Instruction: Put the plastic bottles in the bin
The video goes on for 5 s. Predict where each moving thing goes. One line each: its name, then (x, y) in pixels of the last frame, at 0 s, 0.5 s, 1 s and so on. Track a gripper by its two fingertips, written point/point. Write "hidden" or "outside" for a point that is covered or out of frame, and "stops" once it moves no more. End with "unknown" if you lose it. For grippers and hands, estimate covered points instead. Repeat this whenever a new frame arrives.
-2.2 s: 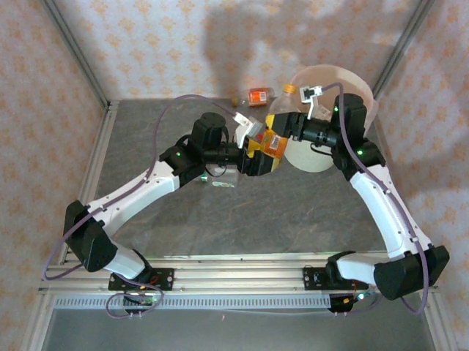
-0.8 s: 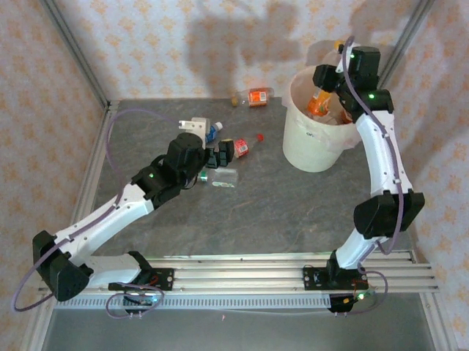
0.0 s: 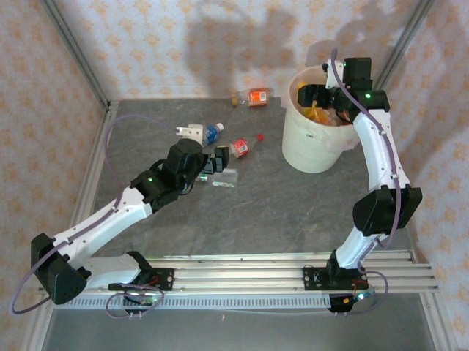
clear green-label bottle: (218, 177) (218, 177) (218, 177) (218, 177) (218, 177) (218, 178) (219, 178) (228, 181) (237, 185) (242, 188) (247, 174)
robot's left gripper: (193, 146)/(223, 148) (195, 147)/(224, 149) (184, 147)/(214, 145) (167, 154)/(194, 143) (174, 164)/(198, 153) (171, 170)/(194, 157) (164, 172)/(187, 158) (164, 173)/(188, 160) (165, 174)/(188, 161) stops
robot's right gripper: (301, 96)/(323, 96) (306, 85)/(333, 86) (298, 92)/(324, 93) (253, 141)/(274, 126) (235, 183)/(251, 162) (224, 192)/(235, 170) (219, 188)/(226, 168) (236, 194)/(241, 183) (244, 205)/(255, 189) (233, 195)/(245, 182) (240, 182)/(250, 173)

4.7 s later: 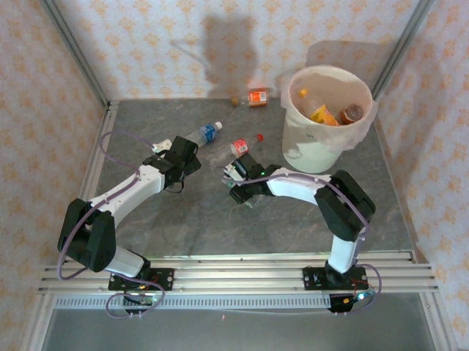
clear green-label bottle: (243, 189) (249, 164) (255, 139) (295, 88) (328, 72) (322, 82) (317, 95) (314, 103) stops
robot's left gripper: (166, 175)/(189, 162) (169, 173)/(192, 160) (187, 161)/(208, 149) (190, 156)/(211, 146) (184, 156)/(205, 146) (177, 160)/(200, 149) (174, 164)/(197, 153) (177, 167)/(199, 156) (178, 159)/(203, 151) (173, 135)/(198, 137) (180, 140)/(202, 147)
robot's right gripper: (236, 194)/(246, 184) (240, 174)/(250, 165) (249, 144)/(262, 136) (283, 92)/(299, 90) (320, 72)/(336, 66) (316, 86)/(330, 71) (310, 76)/(334, 57) (324, 65)/(346, 61) (325, 82)/(355, 83) (337, 92)/(365, 102) (335, 108)/(362, 118)

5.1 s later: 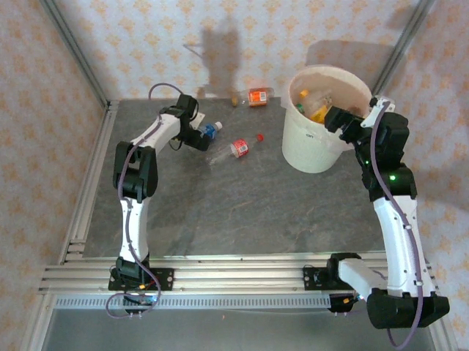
blue-label water bottle: (201, 136) (202, 136) (200, 132) (203, 123) (234, 122) (253, 124) (260, 125) (268, 126) (293, 120) (314, 114) (335, 109)
robot's left gripper: (182, 138)/(203, 146) (187, 140)/(203, 147) (186, 146)/(199, 151) (190, 132)/(204, 134) (230, 138)/(242, 140) (253, 144)/(261, 148) (261, 146)/(269, 151) (263, 146)/(271, 152) (236, 133)/(257, 139) (203, 135)/(230, 136) (197, 136)/(225, 137)
robot's right gripper: (334, 109)/(361, 119) (338, 115)/(366, 124) (334, 117)/(362, 125) (318, 120)/(344, 125) (274, 128)/(295, 127) (255, 121)/(271, 119) (254, 115)/(267, 116) (258, 115)/(268, 115) (292, 99)/(307, 102) (335, 81)/(354, 86) (342, 87)/(359, 93)

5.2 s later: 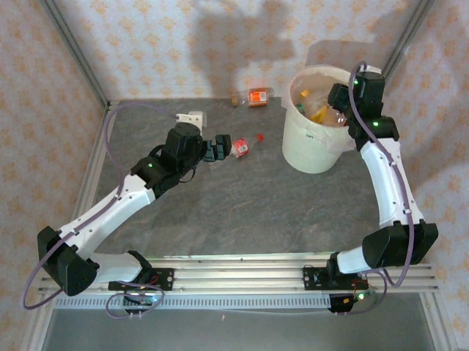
large orange-label bottle with yellow cap: (318, 111) (319, 113) (319, 115) (320, 116) (320, 116) (323, 117) (330, 121) (331, 125) (333, 128) stops
clear green-label bottle: (314, 103) (314, 105) (314, 106) (314, 107) (314, 107) (317, 109) (322, 112) stops
blue-label water bottle: (343, 107) (344, 112) (346, 118) (345, 120) (344, 121) hidden hidden hidden (347, 123) stops
white bin with liner: (325, 119) (326, 121) (326, 122) (326, 122) (326, 122) (329, 123) (334, 124) stops
robot's left gripper: (197, 137)/(225, 137) (196, 137)/(225, 137) (196, 137)/(224, 137) (195, 138)/(224, 138) (194, 140)/(222, 139) (195, 143)/(223, 142) (194, 143)/(222, 142) (192, 142)/(220, 140) (190, 142)/(218, 139) (198, 151)/(224, 151) (205, 146)/(228, 154)
robot's right gripper: (339, 90)/(356, 96) (339, 99)/(368, 109) (330, 99)/(360, 107) (317, 101)/(345, 109) (318, 103)/(346, 110) (330, 121)/(358, 121) (346, 93)/(369, 94) (337, 76)/(365, 82) (330, 98)/(360, 104) (315, 103)/(341, 111) (317, 102)/(344, 110)

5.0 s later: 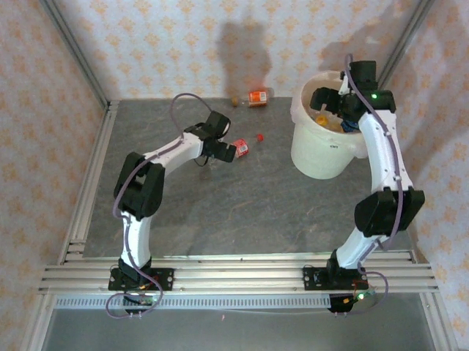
red-label cola bottle: (234, 151) (232, 146) (227, 147) (242, 134) (263, 118) (272, 114) (282, 113) (305, 102) (336, 92) (332, 97) (332, 97)
robot's left gripper: (205, 146)/(228, 153) (210, 151)/(229, 162) (212, 160)/(224, 166) (220, 143)/(234, 148) (254, 139)/(265, 145) (265, 141)/(273, 147) (270, 142)/(278, 149) (254, 133)/(273, 141) (247, 136)/(268, 143) (244, 139)/(266, 145) (244, 140)/(266, 146)
robot's right gripper: (317, 102)/(343, 110) (330, 100)/(360, 109) (327, 105)/(355, 114) (307, 106)/(331, 113) (280, 105)/(298, 112) (268, 94)/(281, 100) (270, 97)/(279, 99) (324, 60)/(342, 65) (340, 65)/(355, 74) (339, 71)/(364, 86) (335, 62)/(360, 75)

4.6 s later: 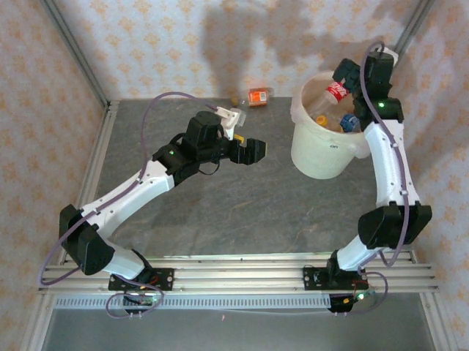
red-label cola bottle: (331, 97) (332, 97) (333, 98) (335, 99) (335, 99) (334, 99) (339, 103) stops
robot's left gripper: (244, 139)/(266, 145) (244, 140)/(266, 146) (247, 144)/(268, 150) (247, 144)/(269, 150) (246, 144)/(268, 150) (246, 145)/(268, 151) (246, 145)/(268, 151) (245, 148)/(268, 153) (233, 129)/(258, 130) (198, 135)/(222, 126) (181, 128)/(202, 113)
robot's right gripper: (347, 67)/(374, 83) (325, 64)/(348, 75) (319, 68)/(344, 79) (330, 85)/(357, 96) (346, 78)/(363, 97) (344, 77)/(354, 90) (354, 81)/(364, 95) (358, 84)/(375, 103) (346, 80)/(369, 98) (254, 93)/(281, 95) (225, 88)/(247, 97)

